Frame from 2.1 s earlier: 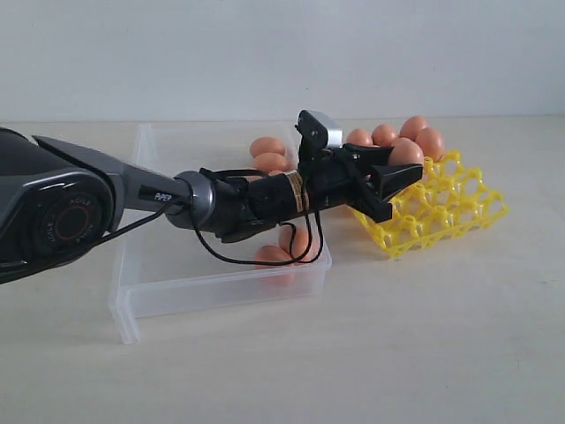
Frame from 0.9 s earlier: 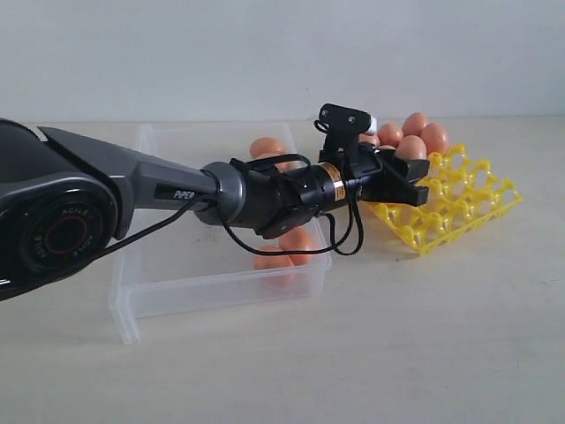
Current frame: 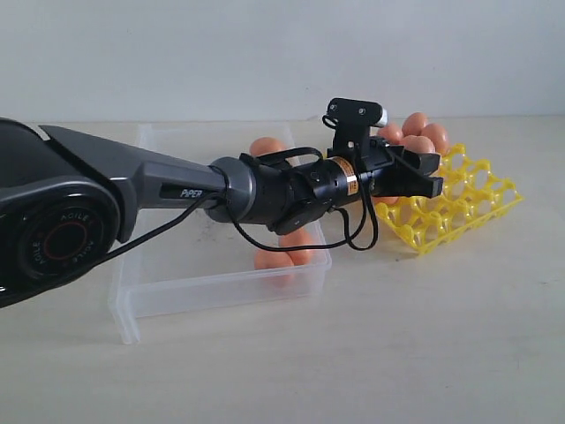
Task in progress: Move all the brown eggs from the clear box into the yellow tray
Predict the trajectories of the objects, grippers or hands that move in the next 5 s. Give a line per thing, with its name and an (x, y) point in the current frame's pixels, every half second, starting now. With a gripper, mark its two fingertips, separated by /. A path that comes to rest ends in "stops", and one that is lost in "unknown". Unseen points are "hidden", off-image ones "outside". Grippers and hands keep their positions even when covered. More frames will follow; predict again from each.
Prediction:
brown egg: (418, 151) (417, 161) (415, 172) (415, 176) (416, 177) hidden hidden (411, 175) hidden hidden (402, 171)
robot's left gripper: (407, 150)/(438, 157) (405, 150)/(439, 158) (403, 141)/(446, 149) (414, 148)/(416, 149) (412, 157)/(414, 158) (440, 148)/(442, 149) (425, 182)/(427, 184) (443, 108)/(445, 110) (431, 186)/(433, 188) (425, 121)/(427, 123) (436, 186)/(438, 189)

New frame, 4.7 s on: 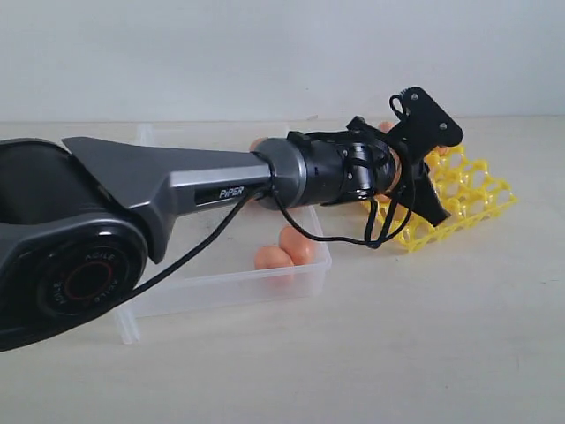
robot's left gripper: (416, 163)/(418, 165) (492, 60)/(495, 62) (426, 30)/(430, 35) (146, 127)/(150, 129) (163, 246)/(166, 248) (162, 246)/(165, 248) outside outside outside outside outside

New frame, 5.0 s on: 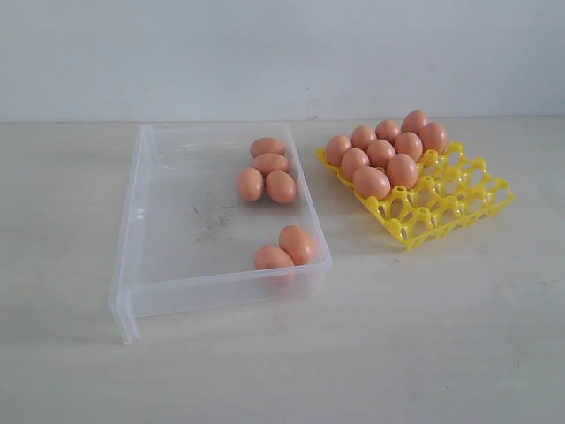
clear plastic box: (221, 225) (221, 225) (221, 225) (221, 225) (221, 225) (221, 225) (221, 225) (224, 224) (229, 222) stops
brown egg: (250, 184) (250, 184) (250, 184) (250, 184) (250, 184) (250, 184) (250, 184) (254, 185) (261, 186) (247, 167) (220, 135)
brown egg: (281, 186) (281, 186) (281, 186) (281, 186) (281, 186) (281, 186) (281, 186) (285, 189) (291, 194) hidden hidden
robot's right gripper: outside (314, 65)/(314, 65) (223, 134)/(248, 118) (220, 156)/(224, 151) (205, 34)/(205, 34) (269, 145)/(287, 132) (258, 179)/(280, 163) (260, 184)/(281, 167) (265, 194)/(286, 178) (265, 194)/(283, 180) (241, 170)/(256, 153)

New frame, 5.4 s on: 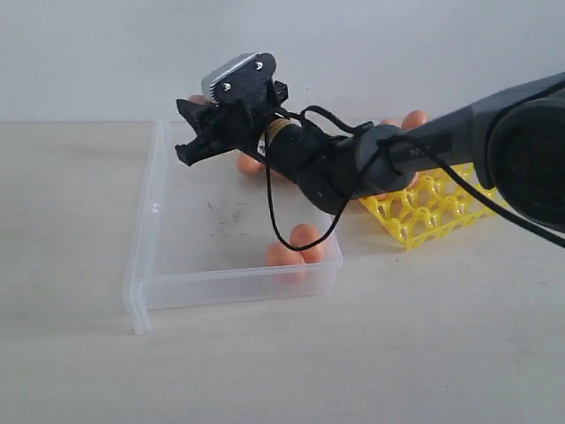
brown egg: (200, 110) (316, 101) (427, 131) (448, 154) (439, 155) (432, 158) (427, 159) (430, 162) stops
robot's right gripper: (183, 103)/(207, 88) (306, 65)/(326, 56) (417, 100)/(438, 93) (436, 132)/(456, 129) (426, 130)/(445, 126) (416, 141)/(434, 136) (416, 141)/(434, 135) (409, 145)/(443, 135) (338, 90)/(368, 69) (256, 124)/(273, 93) outside

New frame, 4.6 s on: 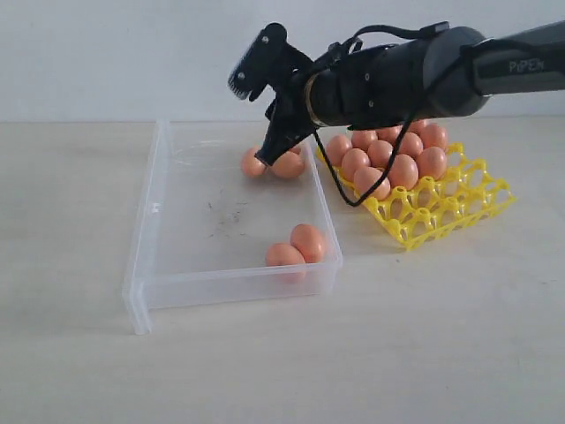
clear plastic box: (233, 220) (233, 220) (233, 220) (233, 220) (233, 220) (234, 219) (237, 217) (248, 210) stops
yellow egg tray: (416, 185) (416, 185) (416, 185) (416, 185) (416, 185) (416, 185) (418, 185) (429, 187) (433, 188) stops
brown egg: (402, 171) (402, 171) (402, 171) (402, 171) (402, 171) (402, 171) (404, 172) (413, 172) stops
brown egg: (431, 163) (431, 163) (431, 163) (431, 163) (431, 163) (431, 163) (433, 164) (444, 167) (449, 168) stops
brown egg: (286, 164) (286, 164) (286, 164) (287, 164) (288, 164) (291, 163) (297, 164) (306, 166) (293, 168) (281, 129) hidden
brown egg: (253, 162) (253, 162) (253, 162) (253, 162) (254, 162) (256, 162) (260, 161) (271, 159) (256, 157) (241, 173) (294, 164)
brown egg: (282, 148) (282, 148) (282, 148) hidden hidden hidden (285, 148) hidden hidden (306, 147) (301, 146)
brown egg: (307, 243) (307, 243) (307, 243) (307, 243) (307, 243) (308, 243) (310, 243) (316, 243) stops
robot's right gripper: (268, 113)/(278, 97) outside (260, 115)/(264, 112) (282, 183)/(293, 151) (275, 162)/(286, 141) (268, 183)/(289, 149) (279, 177)/(297, 141) (288, 184)/(313, 153) (276, 175)/(295, 161) (254, 146)/(270, 132) (321, 103)/(340, 78)

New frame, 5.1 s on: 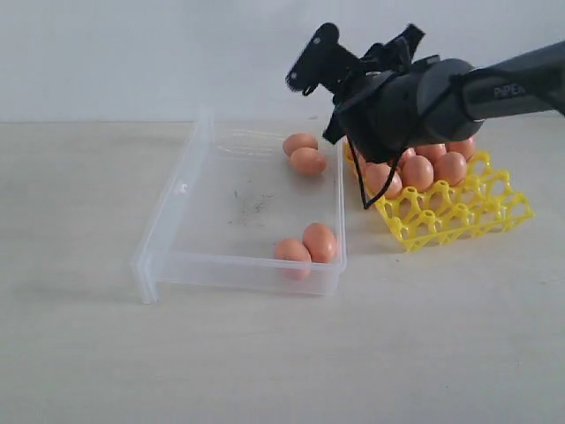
brown egg: hidden (381, 83) (472, 75) (497, 97) (500, 126) (499, 141) (493, 135) (486, 140) (482, 149) (481, 155) (477, 164)
brown egg: (308, 161) (319, 161) stops
robot's right gripper: (344, 97)/(363, 70) (324, 79)/(354, 68) (461, 69)/(487, 65) (439, 118)/(455, 107) (489, 136)/(506, 134) (478, 133)/(497, 133) (474, 123)/(492, 122) (467, 127)/(485, 124) (462, 144)/(480, 142) (462, 150)/(480, 149) (456, 152)/(483, 146)

